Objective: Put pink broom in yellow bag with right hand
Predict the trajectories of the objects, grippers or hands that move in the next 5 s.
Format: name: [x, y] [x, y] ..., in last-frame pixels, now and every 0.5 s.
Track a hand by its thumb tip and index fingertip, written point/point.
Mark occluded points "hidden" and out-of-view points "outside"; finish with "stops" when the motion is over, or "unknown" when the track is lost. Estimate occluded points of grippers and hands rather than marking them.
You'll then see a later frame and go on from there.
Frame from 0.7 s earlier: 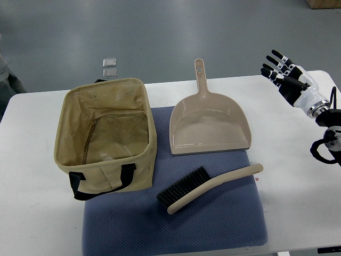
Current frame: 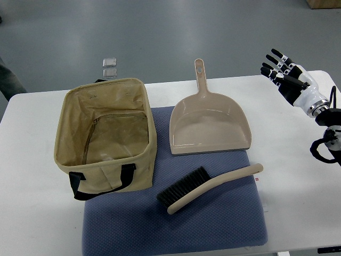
pink hand broom with black bristles: [206, 187] [206, 187] [206, 187] [206, 187] [206, 187] [206, 187] [206, 187] [206, 187] [206, 187] [205, 187] [205, 180]
white and black five-fingered robot hand: [262, 69]/[262, 73] [262, 68]/[261, 71] [262, 67]/[261, 70] [262, 67]/[261, 69] [260, 77]/[259, 72] [250, 116]/[239, 91] [244, 161]/[217, 124] [243, 181]/[213, 153] [237, 186]/[213, 168] [235, 182]/[220, 173] [234, 168]/[223, 160]

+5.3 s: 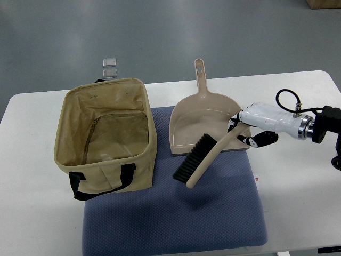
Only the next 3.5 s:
pink hand broom with black bristles: [210, 153] [216, 71] [143, 54] [130, 93] [118, 114] [113, 117] stops
white and black five-fingered robot hand: [238, 138]/[229, 131] [251, 55]/[241, 47] [177, 32]/[166, 24] [162, 66]/[136, 42] [177, 59]/[153, 22] [219, 38]/[217, 14] [247, 42]/[253, 37] [255, 63]/[257, 65]

